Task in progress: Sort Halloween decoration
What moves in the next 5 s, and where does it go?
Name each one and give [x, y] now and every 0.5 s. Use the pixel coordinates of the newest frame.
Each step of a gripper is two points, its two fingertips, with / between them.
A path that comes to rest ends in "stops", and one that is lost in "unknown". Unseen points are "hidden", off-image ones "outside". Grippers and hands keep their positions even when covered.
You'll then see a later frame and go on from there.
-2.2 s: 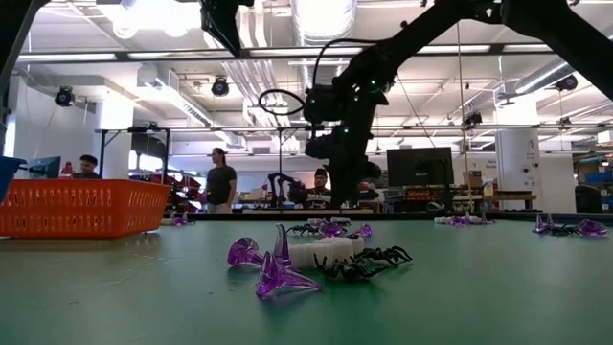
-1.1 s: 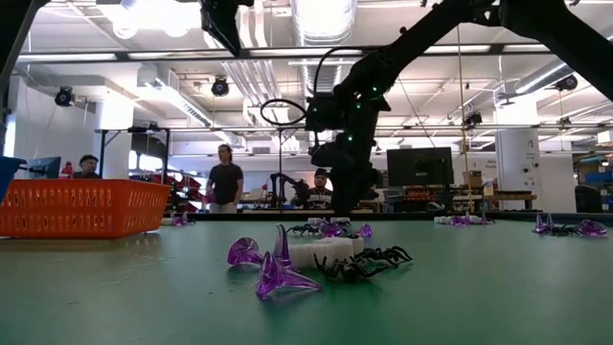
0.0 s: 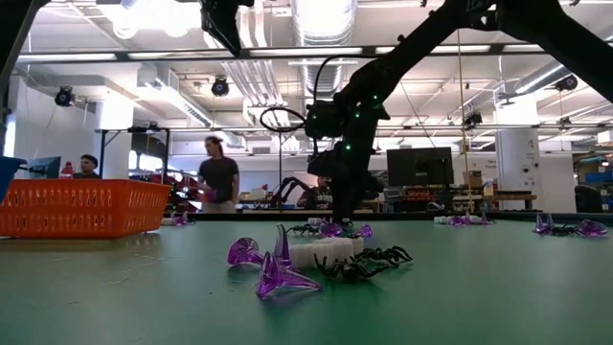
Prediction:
white plastic vampire teeth: [343, 221] [345, 197] [382, 130] [481, 174] [547, 228] [553, 233] [553, 233] [548, 231] [544, 231] [537, 216] hidden
robot's right gripper: [345, 234]/[346, 234] [340, 197]/[341, 197] [378, 121]/[378, 121] [433, 83]/[433, 83] [473, 88]/[473, 88] [491, 124]/[499, 125] [530, 177]/[547, 176] [548, 226]/[569, 224] [542, 246]/[558, 246] [536, 222]/[538, 223] [579, 99]/[581, 100]

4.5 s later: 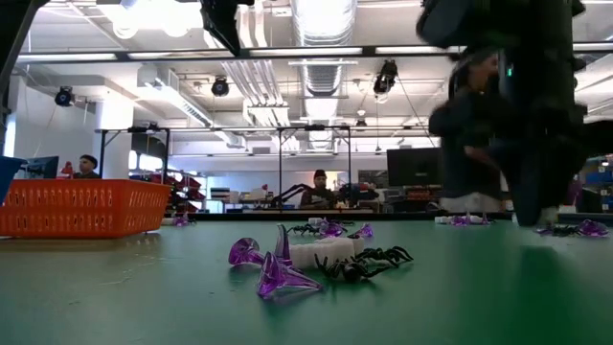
robot's left gripper: [237, 54]/[237, 50] [237, 54]/[237, 50] [237, 54]/[237, 50] [237, 54]/[237, 50] [242, 58]/[242, 54] [252, 72]/[252, 68] [247, 72]/[248, 67] [244, 72]/[246, 68] [249, 86]/[251, 81] [254, 79]/[256, 71] [252, 76]/[254, 68]
robot's right gripper: [536, 222]/[538, 223] [579, 99]/[581, 100] outside outside outside [494, 86]/[511, 88] [465, 93]/[477, 92] [454, 113]/[462, 111] [454, 117]/[461, 114] [453, 140]/[462, 137] [472, 181]/[482, 178]

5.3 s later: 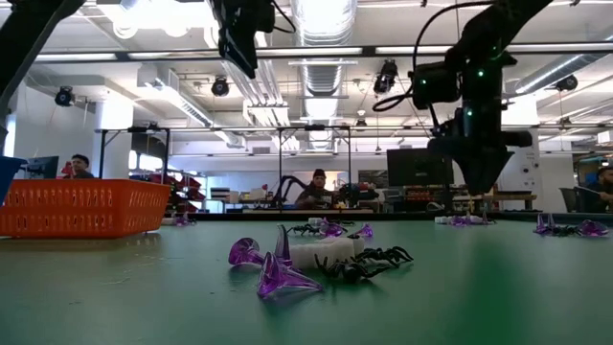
purple plastic witch hat: [485, 219] [485, 219] [485, 219] [487, 219] [488, 218] [491, 209] [469, 170] [443, 138] [415, 108] [388, 78] [378, 61]
robot's left gripper: [252, 76]/[254, 68] [252, 76]/[254, 68] [252, 76]/[254, 68] [252, 76]/[254, 68] [252, 76]/[254, 68] [252, 76]/[254, 68] [252, 76]/[254, 68] [279, 45]/[277, 29] [308, 42]/[303, 24] [336, 55]/[331, 36] [357, 51]/[352, 32]
robot's right gripper: [475, 196]/[485, 193] [481, 205]/[489, 203] [479, 214]/[487, 212] [483, 219]/[490, 218] [493, 223]/[493, 223] [496, 212]/[496, 212] [474, 175]/[474, 175] [421, 124]/[421, 124] [389, 81]/[389, 81] [382, 63]/[382, 64] [378, 53]/[378, 53]

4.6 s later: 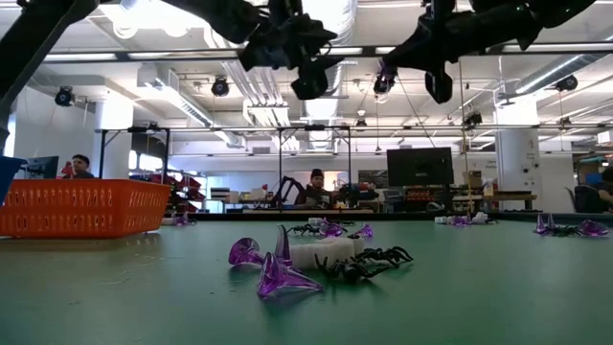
purple plastic witch hat: [382, 72] [377, 58] [373, 44] stops
robot's left gripper: [342, 52]/[336, 32] [359, 50]/[354, 31] [364, 43]/[360, 23] [367, 45]/[363, 24] [378, 52]/[374, 31] [375, 40]/[371, 20] [371, 44]/[368, 29] [371, 44]/[368, 29] [372, 44]/[371, 37] [371, 41]/[371, 39] [369, 38]/[369, 37]
robot's right gripper: [381, 62]/[381, 62] [377, 49]/[377, 49] [369, 42]/[369, 42] [368, 38]/[368, 39] [368, 40]/[368, 41] [368, 40]/[368, 41] [369, 47]/[369, 47] [369, 47]/[369, 47] [369, 47]/[369, 47] [369, 47]/[369, 47] [370, 41]/[371, 51]

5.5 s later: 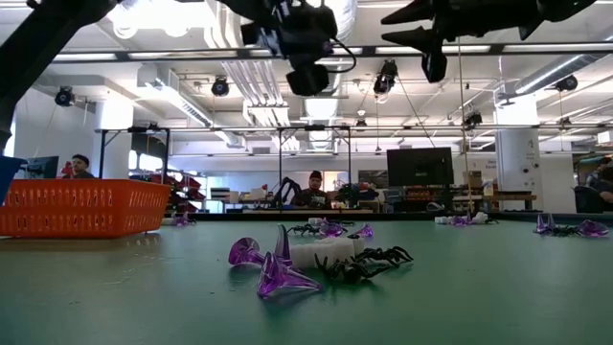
purple plastic witch hat: [324, 46] [277, 41] [219, 13] [157, 60] [113, 138] hidden hidden hidden hidden hidden hidden
robot's left gripper: [326, 43]/[326, 42] [272, 34]/[271, 33] [221, 1]/outside [150, 52]/[150, 51] [112, 140]/[112, 139] [110, 192]/[109, 191] [119, 201]/[119, 201] [123, 201]/[121, 197] [137, 183]/[136, 175] [227, 112]/[227, 105] [265, 145]/[261, 141]
robot's right gripper: [378, 25]/[378, 37] [383, 50]/[385, 60] [384, 53]/[385, 63] [383, 52]/[385, 63] [383, 52]/[385, 63] [383, 52]/[385, 63] [383, 52]/[385, 63] [383, 52]/[385, 63] [383, 53]/[385, 62] [380, 67]/[381, 76] [379, 66]/[381, 75]

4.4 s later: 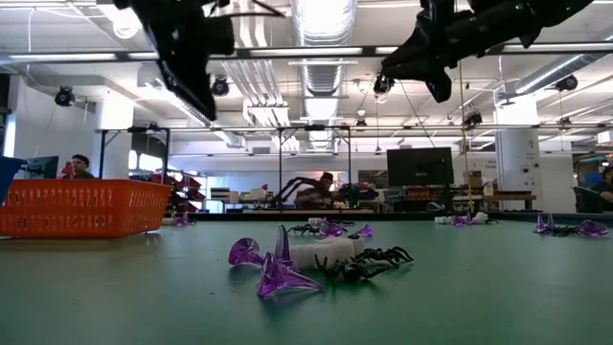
robot's left gripper: [215, 118]/[215, 110] [260, 141]/[256, 137] [271, 181]/[265, 179] [287, 190]/[280, 185] [299, 197]/[291, 193] [296, 226]/[289, 223] [300, 230]/[293, 227] [306, 228]/[301, 225] [300, 235]/[300, 235] [286, 232]/[286, 232] [296, 205]/[294, 203]
robot's right gripper: [380, 67]/[381, 75] [379, 66]/[381, 75] [379, 66]/[381, 75] [377, 40]/[379, 50] [376, 36]/[378, 45] [376, 35]/[378, 45] [377, 39]/[379, 49] stops

